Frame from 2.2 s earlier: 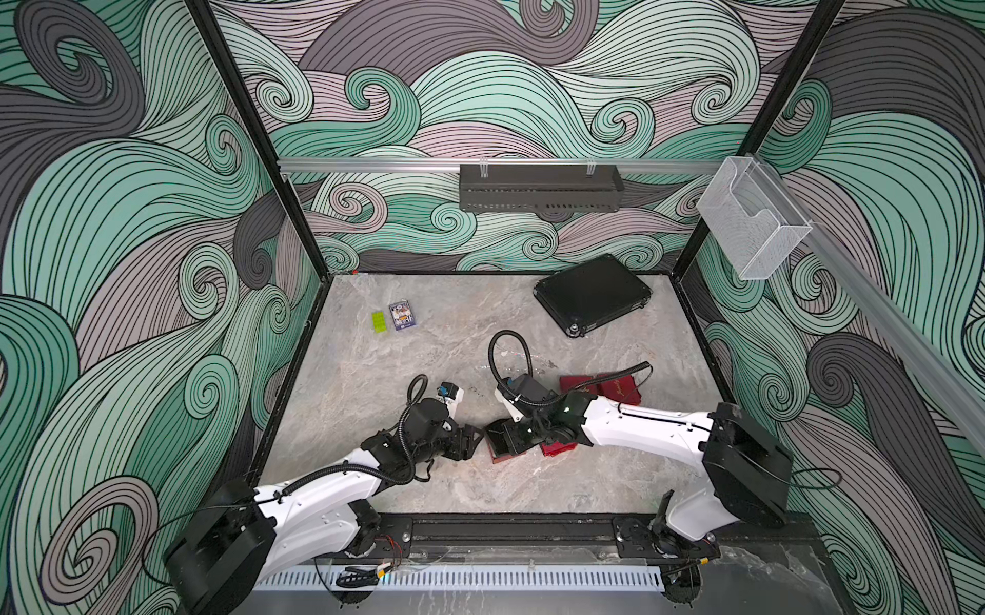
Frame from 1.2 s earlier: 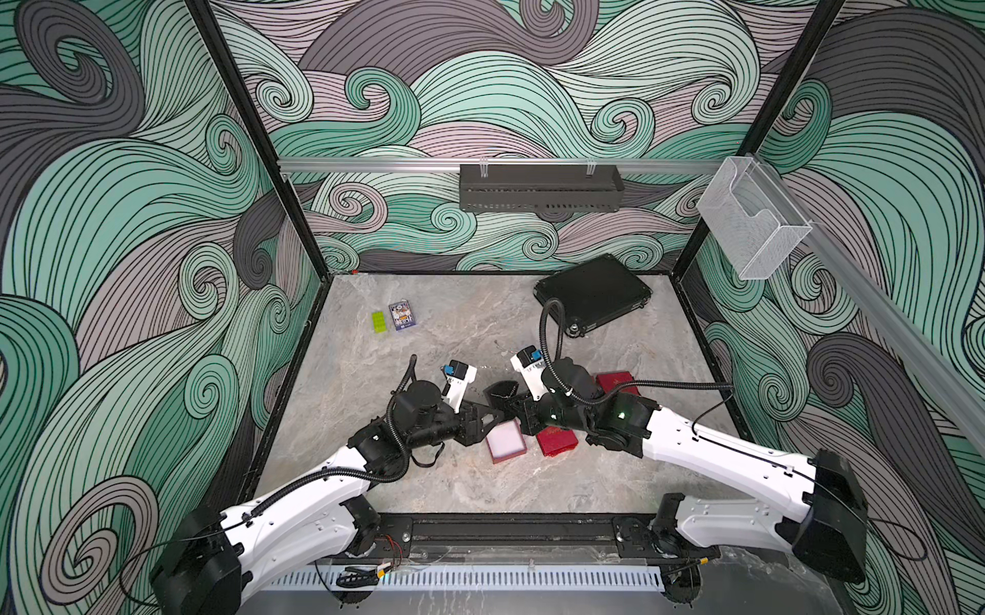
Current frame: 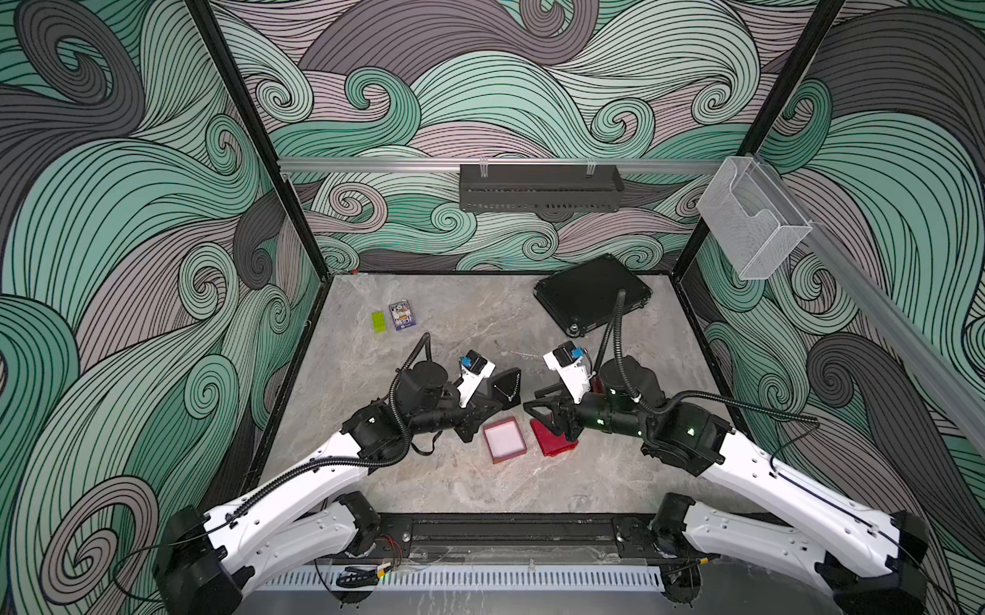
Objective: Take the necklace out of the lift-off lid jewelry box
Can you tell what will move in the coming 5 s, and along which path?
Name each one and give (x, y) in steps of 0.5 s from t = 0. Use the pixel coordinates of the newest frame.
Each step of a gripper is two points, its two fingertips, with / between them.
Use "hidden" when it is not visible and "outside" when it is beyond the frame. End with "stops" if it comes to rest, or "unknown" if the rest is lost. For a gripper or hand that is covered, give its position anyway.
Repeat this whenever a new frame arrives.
black foam insert: (505, 387) (513, 388) (523, 391) (530, 393) (532, 393) (532, 391) (531, 395) (527, 410) (515, 422) (505, 430) (501, 434)
thin silver necklace: hidden hidden hidden hidden hidden hidden hidden hidden (512, 386) (504, 361) (505, 343)
robot's left gripper: (500, 406)/(501, 407) (500, 386)/(501, 388) (509, 390)/(510, 392) (516, 396)/(517, 398) (516, 395)/(517, 397) (515, 393)/(516, 395) (513, 402)/(514, 404) (513, 422)/(513, 424) (501, 440)/(502, 443) (495, 450)/(496, 452) (495, 462)/(496, 464)
robot's right gripper: (524, 407)/(535, 395) (523, 417)/(533, 402) (521, 418)/(529, 399) (524, 424)/(529, 400) (525, 424)/(527, 408) (531, 419)/(531, 416) (537, 418)/(537, 416) (534, 386)/(534, 385) (516, 347)/(517, 346) (509, 327)/(509, 326) (508, 307)/(509, 307)

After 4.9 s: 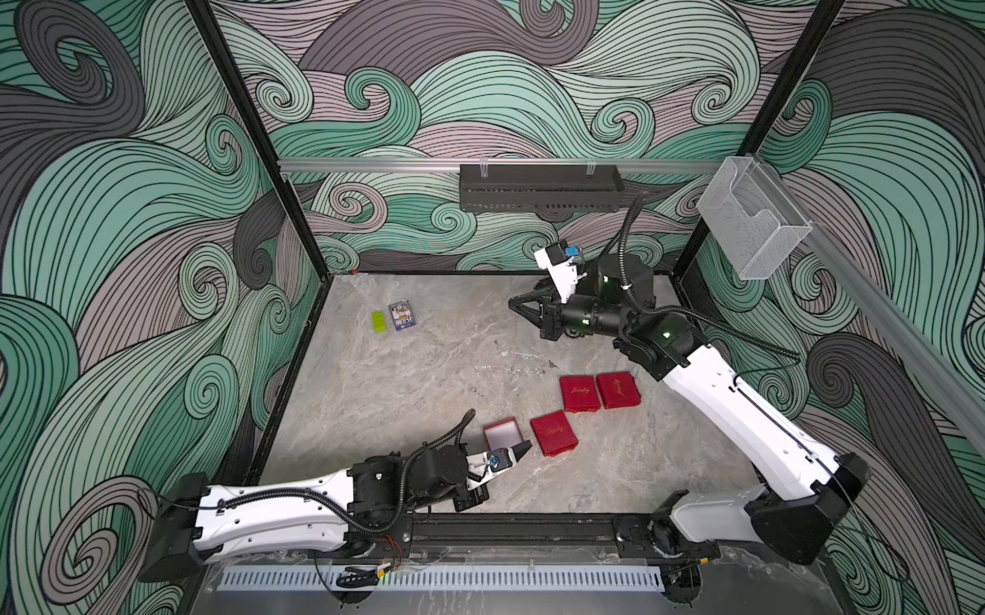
black foam insert: (517, 450) (457, 391) (417, 361) (420, 359) (443, 368) (477, 379) (496, 374) (507, 388) (513, 405) (515, 418) (508, 423)
thin silver necklace: (506, 337) (500, 360) (486, 374) (485, 367) (493, 367) (493, 367) hidden hidden hidden (493, 367) (493, 367)
robot's left gripper: (498, 466)/(499, 468) (457, 409)/(458, 410) (421, 380)/(423, 381) (413, 375)/(414, 375) (446, 384)/(448, 384) (474, 396)/(476, 397) (493, 393)/(495, 394) (507, 401)/(507, 402) (489, 395)/(499, 407) (447, 416)/(467, 422) (454, 426)/(467, 430)
robot's right gripper: (511, 303)/(512, 302) (508, 340)/(509, 339) (470, 380)/(471, 379) (447, 362)/(447, 362) (522, 378)/(523, 378) (534, 388)/(551, 385) (522, 385)/(533, 376) (520, 384)/(521, 377) (523, 386)/(524, 385) (517, 433)/(518, 432) (509, 436)/(509, 436)

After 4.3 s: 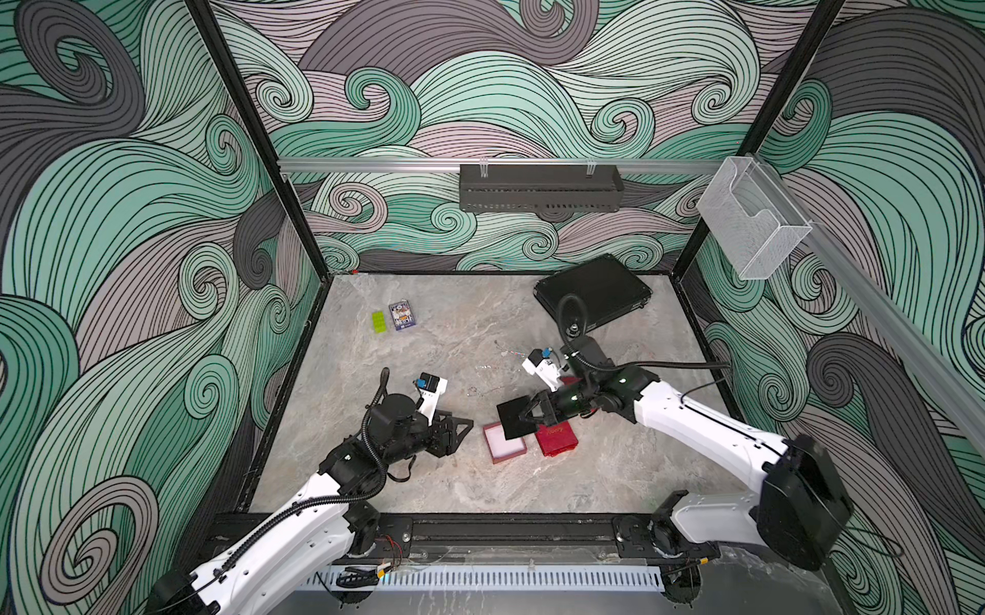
black foam insert: (517, 417) (511, 421) (504, 425) (499, 426) (502, 426) (501, 432) (499, 437) (501, 441) (511, 440) stops
robot's left gripper: (453, 416)/(472, 423) (450, 421)/(466, 426) (457, 441)/(466, 444) (465, 445)/(468, 447) (475, 442)/(477, 443) (478, 446)/(480, 447) (474, 436)/(476, 437) (475, 433)/(476, 433) (474, 428)/(475, 428) (473, 427)/(485, 432) (485, 432)/(499, 440)
robot's right gripper: (521, 417)/(522, 417) (511, 436)/(512, 436) (507, 434)/(508, 433) (503, 426)/(503, 426) (509, 426)/(510, 426) (504, 434)/(505, 434) (502, 438)/(503, 438) (499, 446)/(507, 444) (504, 437)/(518, 431) (506, 442)/(523, 430) (512, 434)/(527, 423)

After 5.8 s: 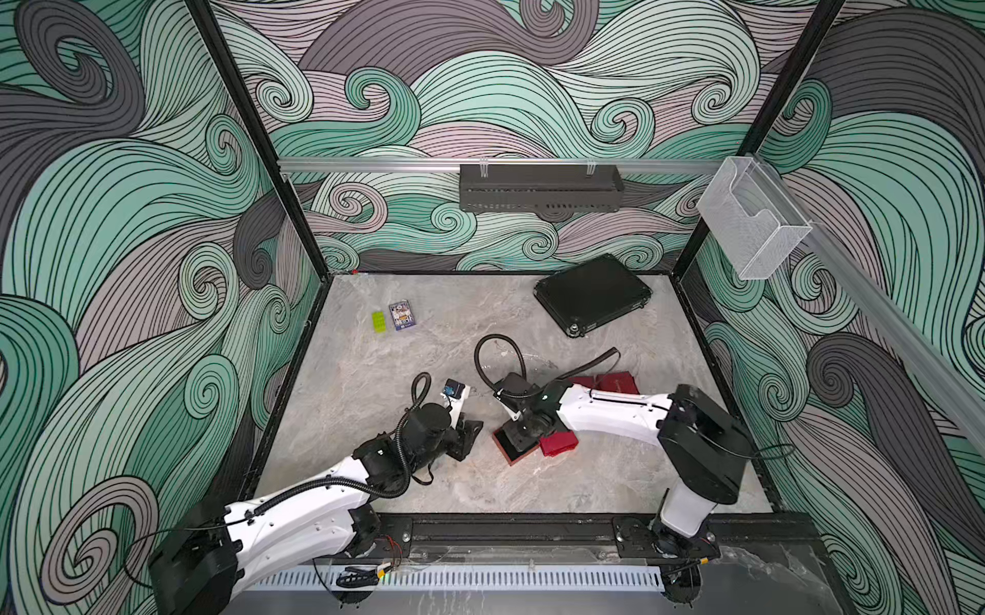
red box lid: (554, 434) (554, 434) (554, 434) (554, 434) (554, 434) (554, 434) (553, 433) (554, 432) (536, 430) (519, 438) (517, 440)
robot's left gripper: (464, 416)/(481, 425) (460, 418)/(478, 427) (460, 419)/(478, 427) (457, 422)/(477, 431) (456, 421)/(479, 432) (456, 422)/(479, 434) (456, 422)/(479, 434) (458, 428)/(479, 439) (472, 435)/(484, 442) (484, 440)/(490, 444) (485, 439)/(491, 442)
robot's right gripper: (516, 436)/(520, 433) (516, 431)/(520, 428) (522, 439)/(526, 436) (515, 436)/(524, 429) (545, 429)/(579, 415) (541, 438)/(574, 424) (537, 442)/(570, 428) (542, 437)/(571, 425) (521, 438)/(547, 426) (505, 444)/(531, 431) (504, 447)/(530, 433)

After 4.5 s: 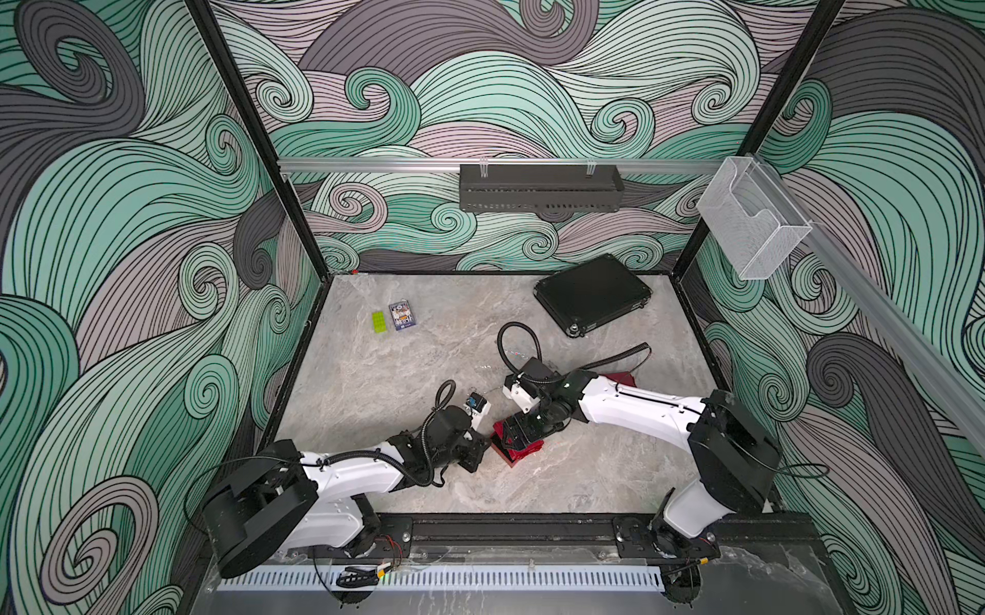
robot's left gripper: (484, 440)/(490, 444) (485, 439)/(491, 442) (481, 445)/(487, 449) (485, 451)/(490, 454) (493, 450)/(497, 453) (492, 449)/(496, 452) (491, 448)/(495, 451) (483, 438)/(488, 441) (474, 438)/(480, 441) (470, 439)/(476, 442) (432, 404)/(462, 413)
robot's right gripper: (505, 444)/(531, 431) (504, 447)/(530, 433) (500, 448)/(530, 433) (506, 441)/(534, 430) (508, 439)/(533, 430) (508, 441)/(530, 433) (506, 441)/(529, 432) (504, 439)/(526, 431) (509, 444)/(535, 433) (522, 443)/(544, 433) (534, 415)/(565, 405)

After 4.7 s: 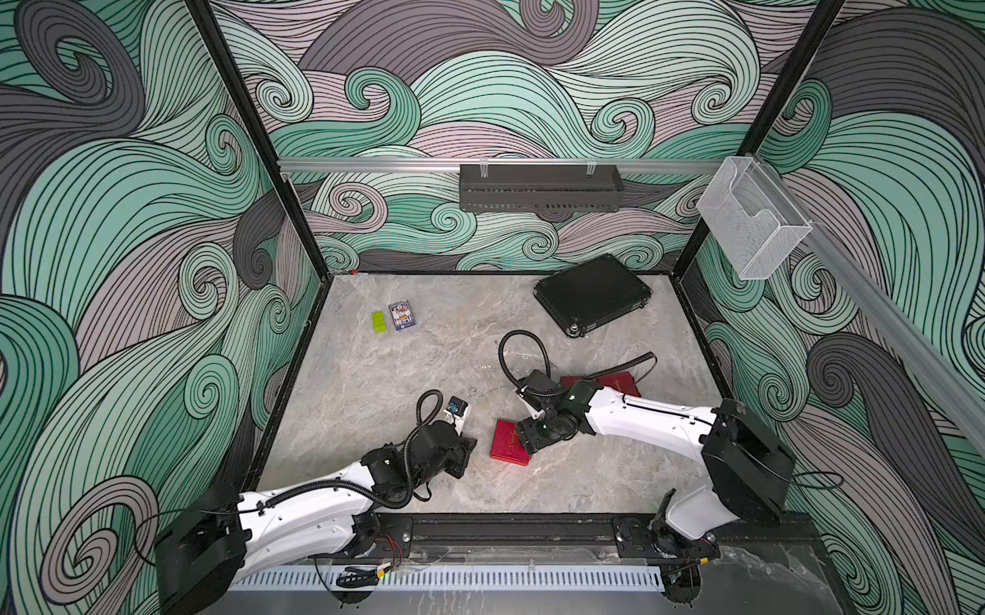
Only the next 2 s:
robot's left gripper: (462, 436)/(475, 442) (399, 386)/(434, 388) (348, 375)/(387, 366) (348, 367)/(384, 358) (355, 360)/(392, 354)
robot's right gripper: (521, 443)/(546, 431) (560, 384)/(596, 377) (624, 362)/(664, 371) (623, 354)/(661, 360) (616, 352)/(653, 356)

